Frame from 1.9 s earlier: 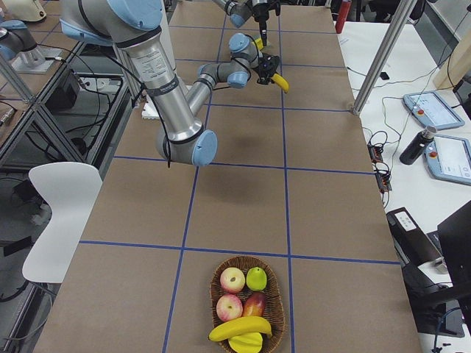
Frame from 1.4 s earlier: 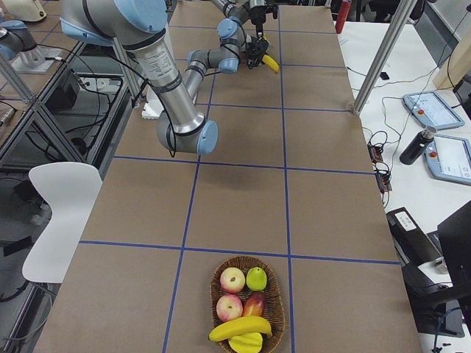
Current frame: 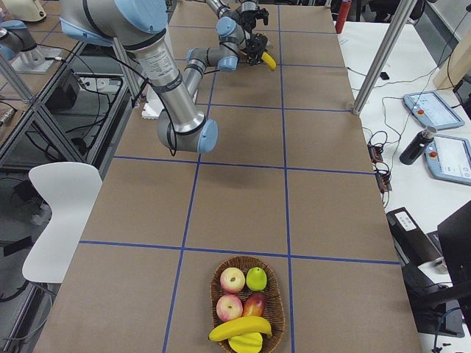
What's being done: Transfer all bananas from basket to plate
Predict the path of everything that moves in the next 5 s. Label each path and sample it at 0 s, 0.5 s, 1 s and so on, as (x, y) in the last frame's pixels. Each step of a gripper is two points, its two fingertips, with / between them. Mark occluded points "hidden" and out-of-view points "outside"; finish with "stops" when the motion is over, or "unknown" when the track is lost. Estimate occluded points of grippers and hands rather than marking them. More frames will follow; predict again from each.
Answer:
yellow banana: (265, 57) (261, 60) (260, 53) (261, 40) (259, 30) (258, 27) (256, 31) (254, 38) stops
robot's left gripper: (248, 56)/(247, 53) (249, 56)/(248, 53) (248, 53)/(247, 51) (249, 39)/(248, 36) (249, 27)/(247, 26) (247, 25)/(245, 25) (247, 30)/(245, 31) (247, 32)/(245, 32) (248, 31)/(244, 32) (251, 32)/(246, 32) (252, 32)/(247, 33)
robot's right gripper: (266, 52)/(262, 61) (265, 45)/(259, 63) (268, 46)/(263, 65) (286, 73)/(280, 91) (293, 107)/(289, 124) (294, 138)/(295, 156) (293, 157)/(297, 176) (294, 159)/(297, 178) (294, 159)/(297, 179) (288, 180)/(293, 202) (267, 242)/(275, 270)

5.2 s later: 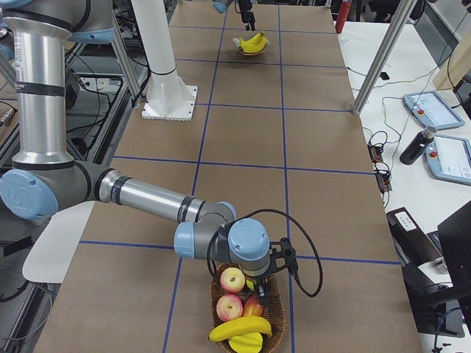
yellow banana: (241, 327) (241, 327) (241, 327) (241, 327) (229, 329) (241, 315) (256, 298) (271, 255) (284, 174) (283, 113) (277, 74)
wicker basket: (247, 306) (247, 306) (247, 306) (247, 306) (238, 308) stops
robot's left gripper: (253, 33)/(248, 33) (254, 33)/(249, 33) (254, 33)/(249, 33) (254, 33)/(249, 33) (254, 33)/(249, 33) (254, 33)/(249, 33) (255, 33)/(249, 33) (258, 36)/(253, 35) (262, 38)/(257, 35) (263, 45)/(257, 37) (258, 51)/(252, 42)
robot's right gripper: (256, 266)/(263, 295) (248, 300)/(253, 331) (245, 305)/(248, 336) (241, 309)/(243, 340) (241, 314)/(244, 339) (251, 315)/(253, 328) (265, 303)/(268, 315) (285, 250)/(286, 262) (295, 167)/(294, 177) (296, 98)/(294, 107) (277, 67)/(274, 75)

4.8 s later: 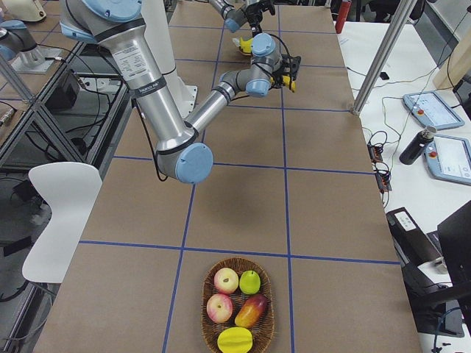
yellow banana: (280, 79) (271, 65) (262, 51) (260, 48) (262, 46) (264, 42) (261, 41) (258, 41) (255, 41) (254, 43) (255, 46)
robot's left gripper: (260, 48)/(254, 40) (254, 53)/(248, 44) (250, 56)/(243, 47) (245, 58)/(241, 52) (245, 59)/(242, 55) (253, 50)/(252, 48) (257, 39)/(256, 38) (256, 42)/(255, 42) (249, 45)/(249, 47) (248, 43)/(248, 46) (251, 39)/(249, 43)
robot's right gripper: (285, 76)/(282, 84) (268, 57)/(265, 66) (262, 47)/(260, 56) (263, 46)/(261, 55) (271, 45)/(267, 64) (287, 77)/(282, 95) (291, 119)/(288, 137) (287, 157)/(288, 176) (284, 177)/(287, 198) stops

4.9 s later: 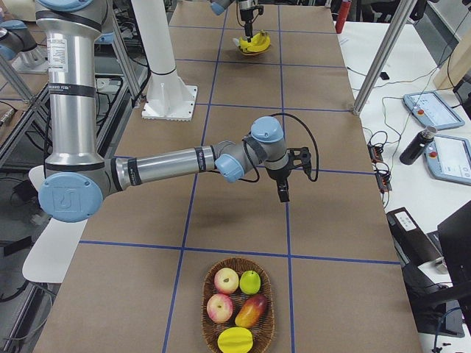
robot's left gripper: (251, 40)/(249, 44) (259, 25)/(254, 29) outside/(260, 6) outside outside outside stops
robot's right gripper: (285, 179)/(287, 201) (283, 197)/(285, 220) (269, 226)/(271, 252) (251, 244)/(253, 273) (247, 250)/(248, 279) (249, 247)/(249, 276) (252, 240)/(252, 268) (253, 238)/(253, 266) stops

